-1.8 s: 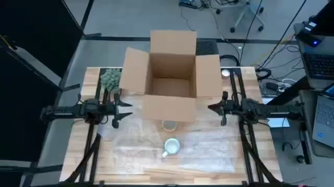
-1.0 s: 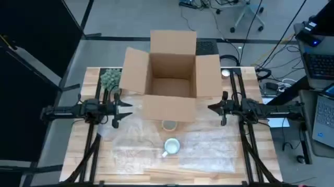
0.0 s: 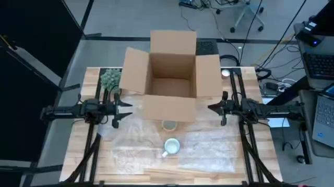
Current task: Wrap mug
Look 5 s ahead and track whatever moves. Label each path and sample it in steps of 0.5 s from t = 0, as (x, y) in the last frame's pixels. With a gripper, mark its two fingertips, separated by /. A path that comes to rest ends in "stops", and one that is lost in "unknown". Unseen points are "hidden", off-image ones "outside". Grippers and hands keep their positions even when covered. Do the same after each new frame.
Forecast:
bubble wrap sheet: (132, 136) (132, 136) (132, 136) (132, 136) (132, 136) (132, 136) (133, 138) (137, 149) (138, 153) stops
left gripper: (133, 105)/(133, 113) (133, 105)/(132, 112) (133, 105)/(132, 112) (133, 105)/(132, 111) (130, 106)/(128, 112) (127, 107)/(125, 113) (126, 111)/(123, 117) (132, 123)/(130, 127) (130, 122)/(128, 125) (125, 120)/(124, 123) (123, 120)/(121, 122)

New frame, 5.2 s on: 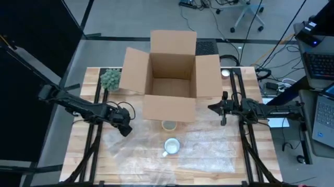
bubble wrap sheet: (138, 153) (138, 151) (137, 149) (136, 146) (135, 144) (135, 141) stops
left gripper: (123, 120)/(122, 122) (123, 117)/(122, 119) (122, 115)/(120, 117) (120, 110)/(119, 112) (119, 108)/(118, 110) (117, 103)/(116, 105) (116, 102)/(115, 104) (117, 101)/(115, 106) (122, 112)/(120, 118) (127, 125)/(126, 133) (131, 138)/(130, 147)
right gripper: (208, 106)/(208, 108) (208, 105)/(208, 106) (218, 100)/(218, 101) (220, 106)/(221, 107) (221, 103)/(221, 105) (223, 97)/(225, 101) (199, 103)/(200, 109) (180, 132)/(182, 139) (173, 141)/(176, 148) (170, 144)/(173, 150) (169, 146)/(171, 152)

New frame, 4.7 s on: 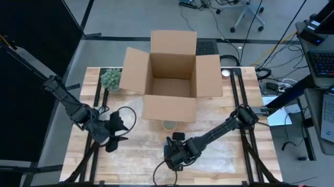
white mug: (171, 146) (171, 147) (171, 148) (174, 150) (171, 152) (155, 148) (148, 139) (146, 136) (145, 137) (143, 138) (138, 139)
left gripper: (129, 130)/(128, 139) (132, 144)/(132, 153) (138, 155)/(138, 164) (154, 152)/(153, 160) (155, 150)/(153, 158) (133, 145)/(132, 155) (127, 142)/(126, 152) stops
right gripper: (168, 145)/(171, 151) (169, 147)/(171, 152) (170, 149)/(172, 154) (174, 151)/(176, 156) (171, 153)/(172, 157) (155, 150)/(157, 154) (147, 141)/(147, 145) (145, 139)/(145, 143) (143, 139)/(144, 144) (142, 140)/(143, 145) (140, 139)/(141, 148)

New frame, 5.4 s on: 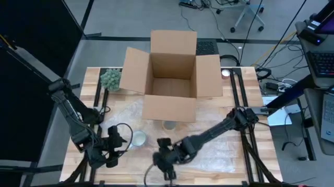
bubble wrap sheet: (139, 141) (139, 141) (139, 141) (138, 141) (137, 140) (134, 137) (132, 133) stops
left gripper: (128, 142)/(128, 151) (128, 142)/(128, 151) (128, 142)/(128, 151) (128, 141)/(128, 151) (128, 140)/(128, 150) (128, 141)/(128, 150) (127, 140)/(127, 150) (133, 139)/(131, 149) (136, 133)/(136, 143) stops
right gripper: (155, 153)/(158, 161) (164, 169)/(169, 177) (163, 169)/(168, 176) (162, 169)/(163, 171) (153, 159)/(154, 162) (143, 144)/(144, 146) (139, 133)/(139, 135) (138, 130)/(138, 132) (138, 130)/(138, 133) (142, 135)/(144, 142) (140, 146)/(142, 154)

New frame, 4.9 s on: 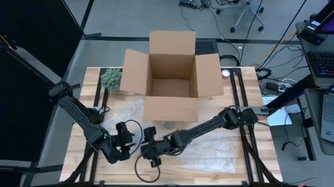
white mug: (138, 139) (138, 139) (138, 139) (138, 139) (139, 139) (145, 144) (149, 148) stops
bubble wrap sheet: (131, 132) (131, 132) (131, 132) (131, 132) (132, 132) (139, 135) (145, 139) stops
left gripper: (136, 135)/(136, 144) (136, 135)/(136, 144) (136, 135)/(136, 144) (136, 136)/(137, 145) (137, 138)/(137, 147) (133, 142)/(133, 151) (133, 151)/(133, 160) stops
right gripper: (140, 146)/(142, 154) (138, 143)/(140, 151) (137, 143)/(139, 151) (137, 141)/(139, 146) (139, 142)/(141, 145) (144, 146)/(146, 149) (148, 150)/(150, 153) stops

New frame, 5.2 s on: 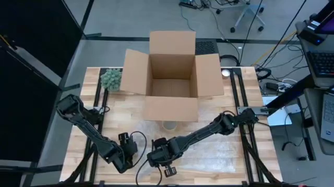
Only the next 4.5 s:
bubble wrap sheet: (147, 141) (147, 141) (147, 141) (147, 142) (147, 143) (146, 147) (147, 149) stops
left gripper: (131, 151)/(131, 159) (133, 148)/(134, 156) (127, 134)/(130, 142) (128, 129)/(131, 136) (135, 136)/(137, 141) (141, 143)/(143, 146) (146, 148)/(146, 150) (147, 151)/(148, 153) stops
right gripper: (149, 152)/(151, 154) (149, 152)/(151, 154) (149, 152)/(151, 154) (149, 152)/(151, 154) (149, 152)/(151, 154) (149, 152)/(151, 154) (149, 152)/(150, 155) (148, 151)/(150, 156) (150, 149)/(152, 157) (152, 155)/(155, 164)

